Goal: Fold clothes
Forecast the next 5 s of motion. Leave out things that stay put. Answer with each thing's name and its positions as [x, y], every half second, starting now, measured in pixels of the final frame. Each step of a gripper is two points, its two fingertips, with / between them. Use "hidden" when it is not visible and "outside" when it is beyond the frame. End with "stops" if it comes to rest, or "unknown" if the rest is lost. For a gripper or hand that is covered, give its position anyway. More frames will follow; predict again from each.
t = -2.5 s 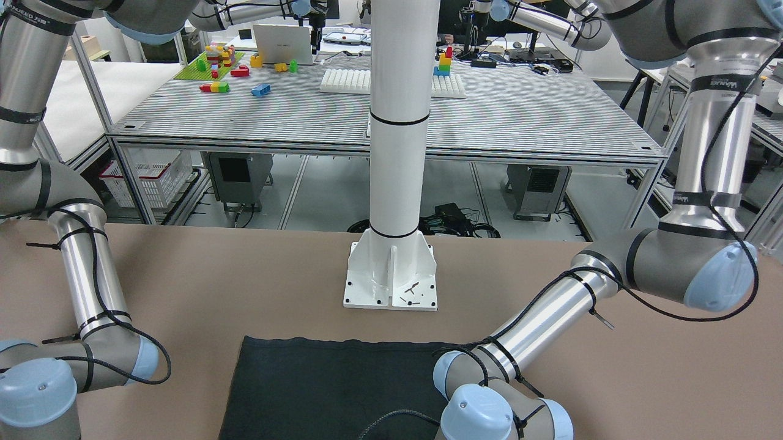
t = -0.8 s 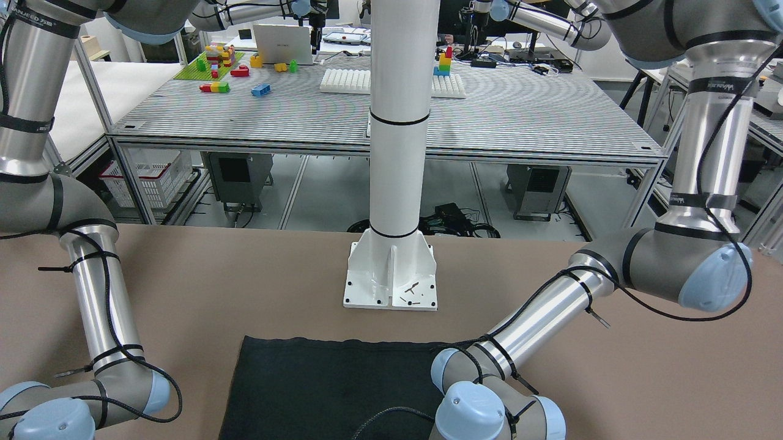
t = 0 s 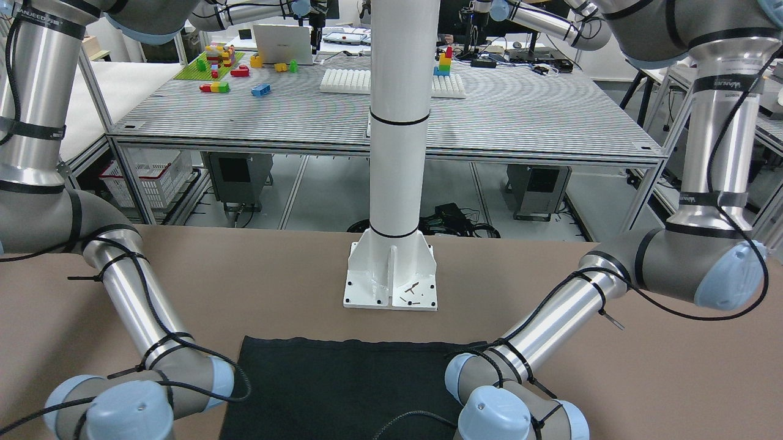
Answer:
left gripper: outside outside outside outside outside [285, 353]/[322, 346] [266, 336]/[298, 332] [256, 328]/[286, 326] [255, 329]/[285, 326] [251, 330]/[281, 328] [248, 335]/[270, 334]
right gripper: outside outside outside outside outside [434, 350]/[471, 365] [454, 342]/[487, 349] [465, 340]/[494, 344] [467, 345]/[494, 348] [476, 343]/[483, 344] [476, 342]/[481, 343]

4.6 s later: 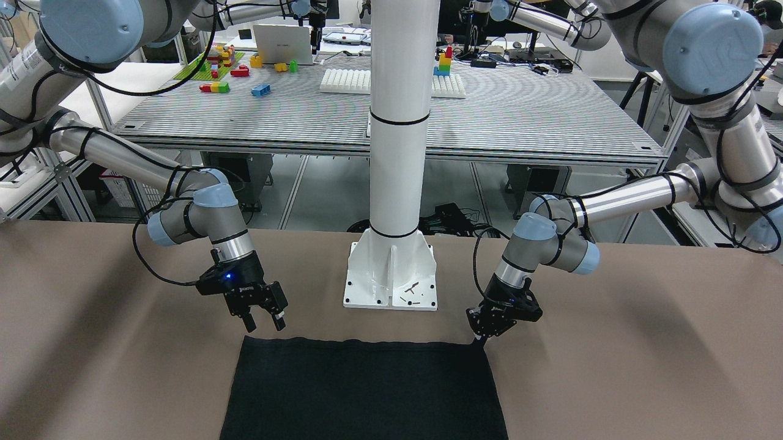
black T-shirt: [365, 391] [365, 391] [365, 391] [366, 390] [369, 387] [368, 388] [366, 391] [379, 360] [388, 346] [383, 372] [378, 392]
left gripper: [251, 330]/[280, 329] [248, 336]/[268, 335] [245, 341]/[256, 341] [248, 340]/[252, 340] [259, 326]/[264, 325] [254, 334]/[260, 332] [241, 352]/[247, 350] [270, 281]/[275, 279] [281, 249]/[285, 246] [248, 308]/[253, 305] [227, 353]/[234, 349]
right gripper: [477, 342]/[482, 343] [476, 342]/[481, 343] [475, 341]/[480, 343] [475, 336]/[480, 338] [475, 323]/[480, 325] [480, 330]/[485, 331] [488, 347]/[494, 348] [490, 280]/[494, 283] [494, 253]/[498, 256] [506, 322]/[511, 325] [523, 380]/[529, 382]

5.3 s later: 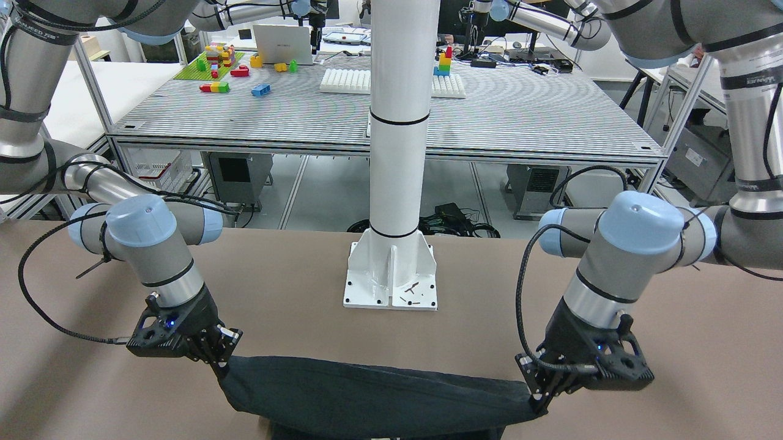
right gripper: [535, 409]/[541, 412] outside outside outside [537, 439]/[579, 439] [535, 434]/[566, 436] [532, 427]/[548, 430] [530, 422]/[535, 425] outside outside outside

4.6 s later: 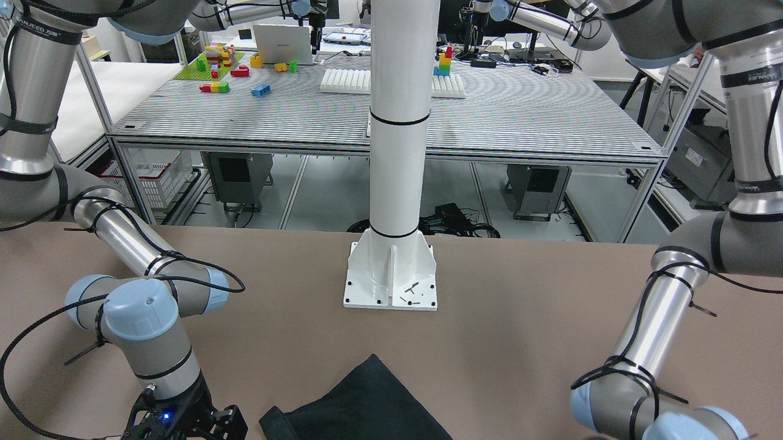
black T-shirt: [363, 409] [374, 415] [382, 418] [382, 418] [382, 418] [382, 418] [382, 417] [382, 417] [380, 415] [376, 412] [373, 408]
left gripper: outside outside outside outside outside [294, 439]/[311, 438] [297, 439]/[310, 436] [300, 438]/[309, 434] [300, 434]/[315, 428] [299, 426]/[329, 420] [298, 419]/[342, 412]

